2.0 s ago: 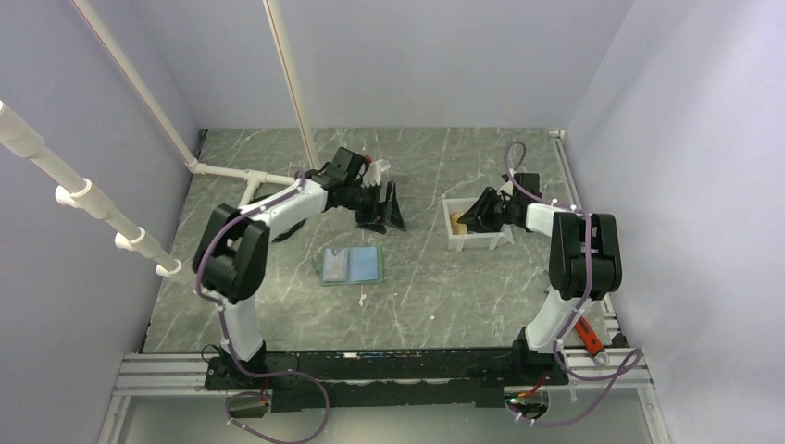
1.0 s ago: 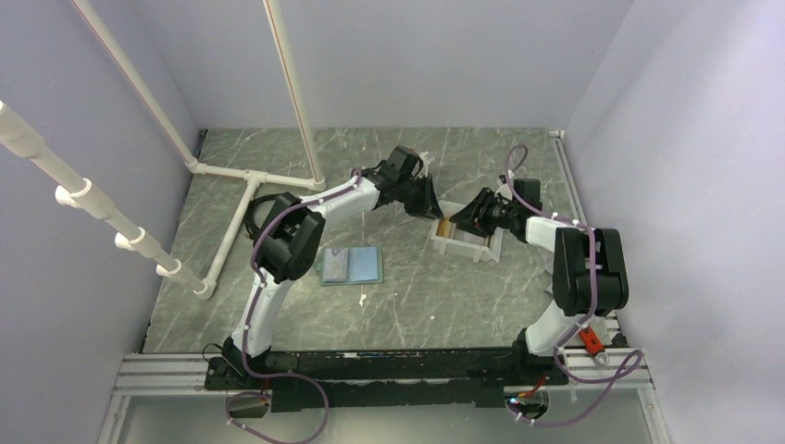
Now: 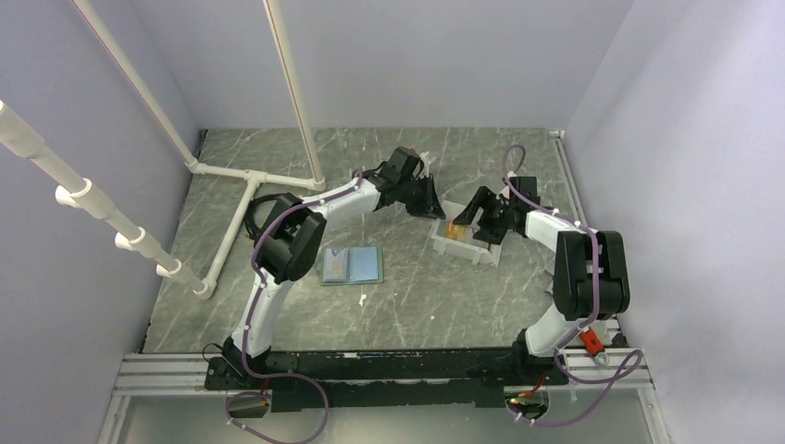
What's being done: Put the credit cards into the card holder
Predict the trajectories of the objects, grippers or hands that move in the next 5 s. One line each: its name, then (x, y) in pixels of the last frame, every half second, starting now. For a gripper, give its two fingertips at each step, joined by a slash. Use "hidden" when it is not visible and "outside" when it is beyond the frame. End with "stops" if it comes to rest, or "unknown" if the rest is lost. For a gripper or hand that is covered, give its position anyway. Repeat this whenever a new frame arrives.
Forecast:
robot's left gripper: (444, 218)/(444, 218) (440, 214)/(440, 213) (445, 218)/(446, 218) (448, 222)/(448, 222) (448, 219)/(449, 219) (448, 217)/(448, 217) (446, 218)/(446, 218) (440, 216)/(441, 216) (438, 215)/(441, 215) (431, 231)/(441, 232) (434, 226)/(436, 226)
robot's right gripper: (454, 222)/(473, 236) (446, 211)/(453, 222) (439, 211)/(443, 218) (457, 222)/(472, 232) (462, 236)/(481, 247) (457, 242)/(486, 253) (465, 234)/(479, 238) (486, 234)/(486, 234) (462, 240)/(476, 243) (469, 236)/(485, 241) (460, 229)/(481, 237)

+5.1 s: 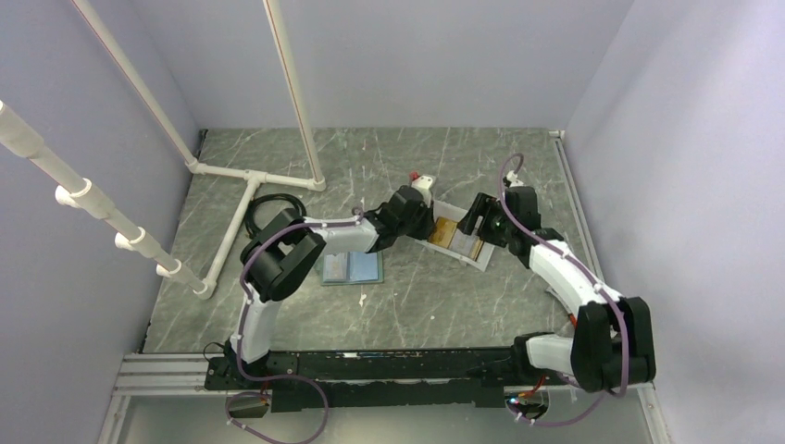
silver credit card: (464, 242) (461, 237) (460, 240) (456, 233) (455, 230) (454, 227) hidden hidden hidden (446, 229) (444, 227)
gold credit card: (445, 232) (444, 224) (444, 222) (440, 222) (438, 221) (436, 220) (437, 222) (439, 223) (450, 230) (462, 238) (464, 238)
robot's right gripper: (460, 225)/(481, 233) (454, 229)/(477, 237) (448, 226)/(476, 236) (450, 226)/(465, 231) (455, 226)/(462, 229) (451, 223)/(456, 225) (441, 224)/(446, 225) (438, 225)/(449, 228) (445, 223)/(451, 226) (448, 224)/(462, 229) (443, 225)/(450, 227)

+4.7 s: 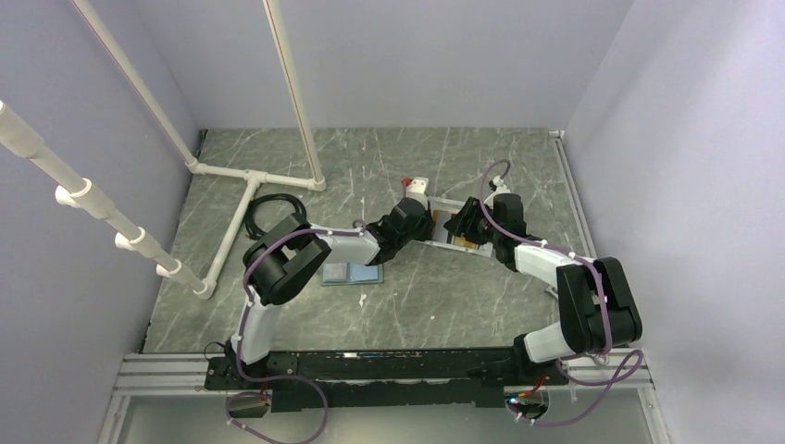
robot's left gripper: (433, 223)/(435, 223) (433, 223)/(435, 223) (435, 224)/(437, 224) (430, 220)/(432, 220) (436, 225)/(438, 225) (432, 222)/(434, 222) (435, 224)/(437, 224) (440, 231)/(450, 232) (435, 232)/(449, 232) (440, 227)/(442, 227) (438, 223)/(441, 223)
robot's right gripper: (445, 224)/(457, 228) (442, 223)/(448, 225) (445, 223)/(460, 228) (433, 221)/(442, 223) (448, 223)/(461, 226) (438, 221)/(449, 224) (444, 223)/(458, 228) (452, 228)/(472, 237) (451, 230)/(471, 240) (447, 230)/(463, 239) (442, 230)/(454, 236)

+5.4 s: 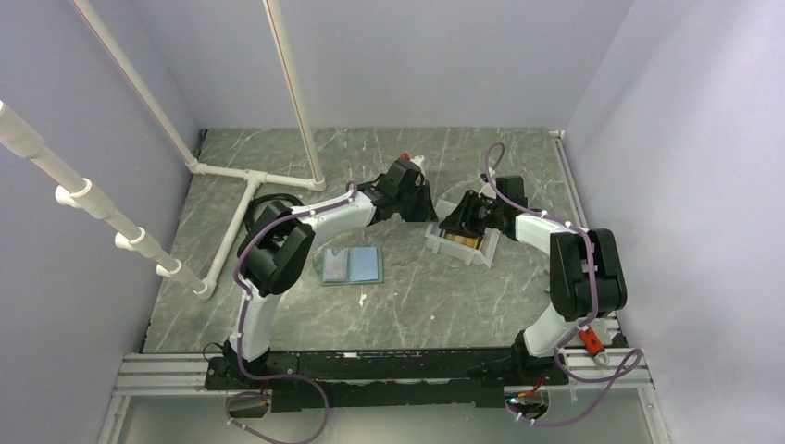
silver credit card: hidden hidden (450, 231) (460, 229) (470, 228) hidden hidden hidden hidden hidden hidden
robot's left gripper: (435, 220)/(437, 220) (437, 221)/(439, 221) (438, 222)/(439, 222) (436, 219)/(449, 219) (441, 216)/(459, 226) (455, 216)/(466, 240) (460, 224)/(468, 252) (465, 226)/(467, 233) (467, 230)/(468, 232) (459, 217)/(459, 217) (456, 216)/(456, 216)
robot's right gripper: (439, 226)/(445, 230) (438, 226)/(444, 230) (451, 234)/(452, 234) (465, 225)/(466, 225) (479, 231)/(479, 232) (474, 232)/(475, 233) (478, 226)/(478, 227) (480, 226)/(481, 227) (480, 227)/(480, 228) (484, 213)/(492, 229) (476, 207)/(488, 217)

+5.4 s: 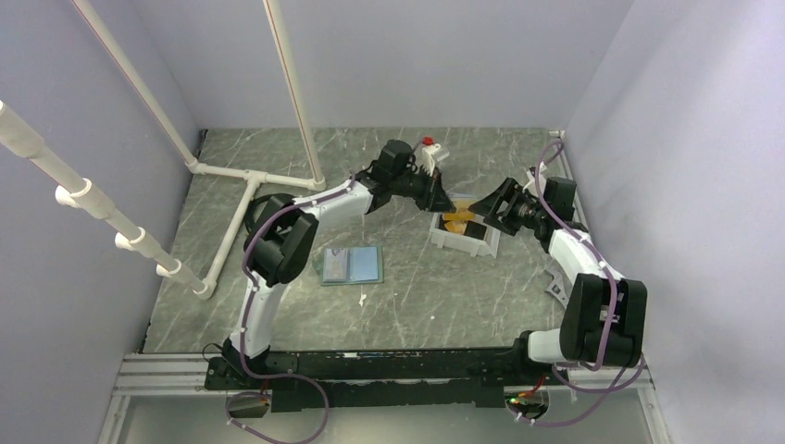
silver credit card: hidden hidden hidden hidden hidden hidden hidden hidden (455, 202) (435, 201) (387, 265)
gold credit card: (462, 211) (465, 211) (463, 210) (462, 212) (462, 210) (462, 209) (464, 212) (464, 216) (462, 224) (456, 226) hidden
robot's left gripper: (455, 210)/(455, 210) (458, 211)/(458, 211) (449, 212)/(453, 207) (441, 195)/(442, 190) (440, 200)/(443, 193) (443, 200)/(444, 198) (448, 198)/(448, 197) (451, 204)/(451, 204) (444, 196)/(444, 196) (426, 191)/(426, 191) (378, 257)/(378, 257)
robot's right gripper: (471, 207)/(484, 219) (467, 210)/(470, 216) (467, 213)/(467, 213) (467, 214)/(467, 214) (467, 210)/(467, 210) (468, 209)/(468, 210) (468, 209)/(468, 209) (472, 216)/(473, 219) (474, 218)/(479, 229) (450, 204)/(468, 210) (396, 256)/(403, 248)

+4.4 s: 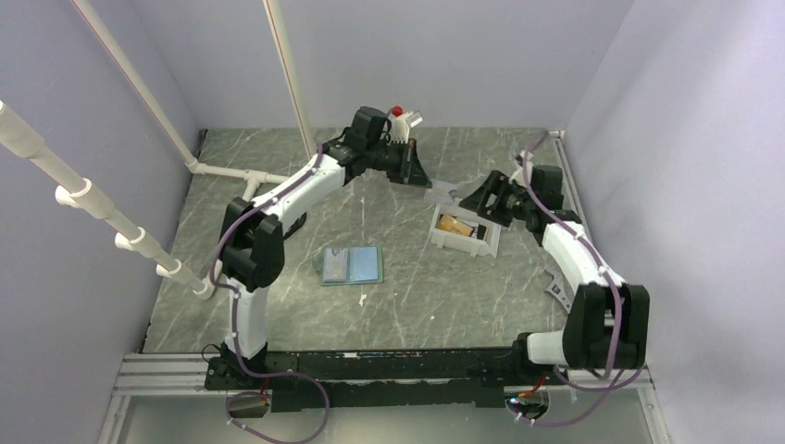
silver credit card: (442, 193) (388, 262) (382, 278) (382, 254) (370, 229) (353, 232) (337, 271) (337, 265) stops
robot's left gripper: (431, 185)/(431, 185) (380, 252)/(380, 252) (374, 270)/(374, 270) (349, 254)/(367, 249) (367, 225)/(369, 224) (349, 222)/(349, 222) (338, 264)/(338, 264) (339, 260)/(339, 260) (342, 260)/(342, 260) stops
robot's right gripper: (460, 203)/(477, 212) (400, 248)/(408, 241) (385, 283)/(385, 283) (382, 255)/(382, 255) (375, 231)/(375, 231) (364, 230)/(374, 233) (372, 263)/(372, 263) stops

